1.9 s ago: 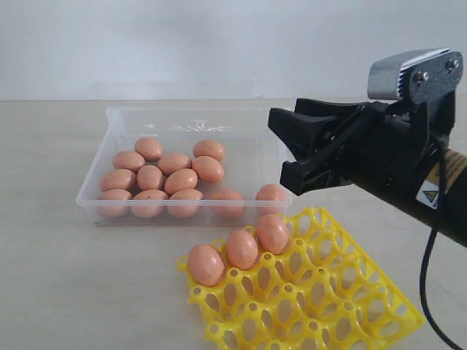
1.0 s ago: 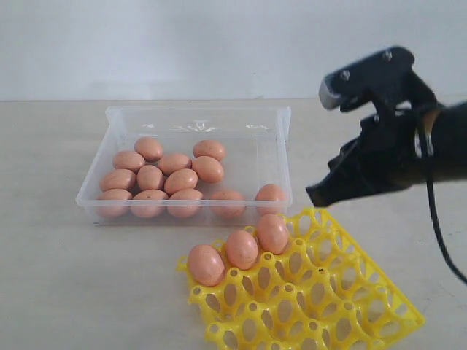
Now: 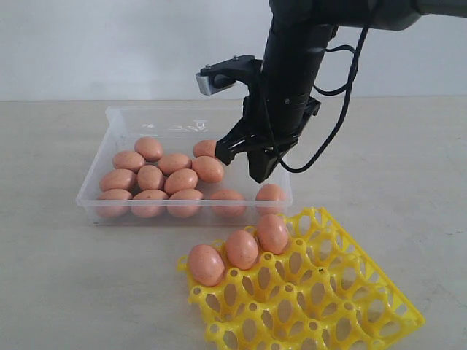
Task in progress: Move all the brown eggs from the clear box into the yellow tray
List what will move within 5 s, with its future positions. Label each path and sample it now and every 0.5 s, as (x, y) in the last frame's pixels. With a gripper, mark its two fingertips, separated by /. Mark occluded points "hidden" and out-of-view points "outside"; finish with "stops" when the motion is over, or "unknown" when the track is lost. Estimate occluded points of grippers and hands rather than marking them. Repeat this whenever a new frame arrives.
brown egg: (228, 203) (228, 203) (228, 203) (228, 203) (228, 203) (228, 203) (227, 200) (227, 196) (228, 185) (232, 171) (220, 105)
robot's right gripper: (256, 177)/(256, 176) (253, 178)/(253, 177) (252, 178)/(253, 178) (230, 180)/(250, 162) (216, 171)/(232, 152) (222, 191)/(233, 170) (223, 207)/(231, 186) (222, 215)/(228, 196) (219, 207)/(225, 189) (218, 186)/(231, 170) (196, 120)/(221, 113)

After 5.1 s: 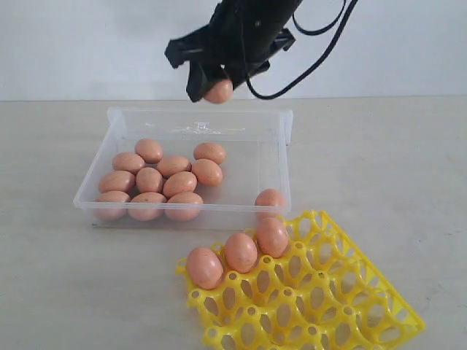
brown egg: (217, 89) (307, 76) (356, 116) (318, 155) (320, 170) (335, 178) (324, 196) (304, 209) (301, 210) (302, 218) (300, 217)
robot's right gripper: (192, 96)/(219, 90) (257, 67)/(288, 63) (337, 148)/(370, 143) (276, 175)/(303, 172) (303, 173)/(316, 170) (319, 186)/(335, 171) (299, 206)/(311, 190) (291, 216)/(303, 199) (282, 219)/(295, 203) (284, 231)/(297, 214) (282, 234)/(303, 208)

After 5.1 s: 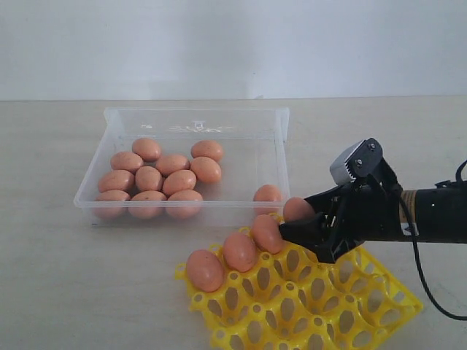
robot's right gripper: (282, 231)/(303, 206) (277, 209)/(300, 187) (296, 163)/(296, 163) (312, 174)/(312, 174) (319, 220)/(319, 220) (311, 231)/(311, 231) (309, 226)/(309, 226) (253, 144)/(253, 144) (165, 141)/(165, 141) (140, 116)/(140, 116) (317, 179)/(317, 179)

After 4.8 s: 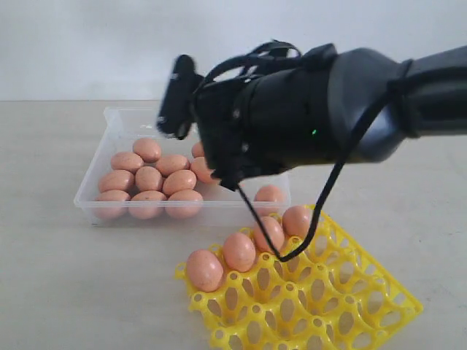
brown egg: (206, 170) (206, 170) (206, 170) (206, 170) (208, 169) (209, 168) (207, 168) (207, 169) (213, 179) (213, 171) (228, 181)
robot's right gripper: (252, 114)/(252, 114) (302, 184)/(302, 184) (219, 167)/(219, 167) (198, 161)/(217, 146) (198, 175)/(214, 158) (198, 171)/(211, 151) (200, 182)/(212, 163) (202, 189)/(213, 171) (201, 189)/(218, 177) (198, 182)/(219, 172) (218, 170)/(242, 162)

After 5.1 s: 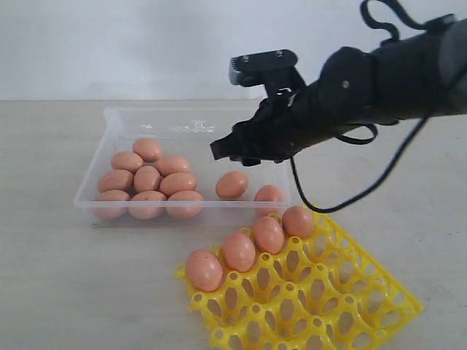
brown egg: hidden (354, 154) (296, 187) (257, 209) (215, 258) (219, 281) (231, 283) (227, 286) (219, 289) (214, 294) (216, 297)
brown egg: (232, 184) (238, 191) (227, 202) stops
robot's right gripper: (231, 154)/(256, 147) (318, 154)/(349, 150) (252, 203)/(270, 183) (249, 233)/(272, 211) (184, 256)/(201, 244) (195, 294)/(214, 279) (209, 307)/(229, 289) (195, 304)/(216, 284) (199, 310)/(221, 290) (199, 312)/(223, 289) (191, 278)/(217, 255)

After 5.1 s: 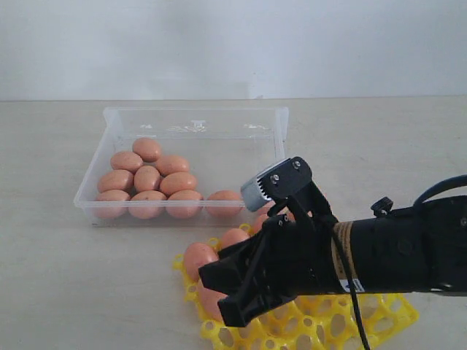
brown egg: (217, 297) (218, 295) (218, 295) (214, 288) (212, 284) stops
robot's right gripper: (198, 276)/(218, 259) (236, 299)/(237, 298) (225, 324)/(225, 323) (216, 301)/(216, 301) (204, 316)/(205, 315) (210, 227)/(210, 226) (288, 118)/(288, 118) (278, 135)/(279, 134) (230, 159)/(231, 159) (223, 200)/(233, 178) (212, 191)/(221, 165)

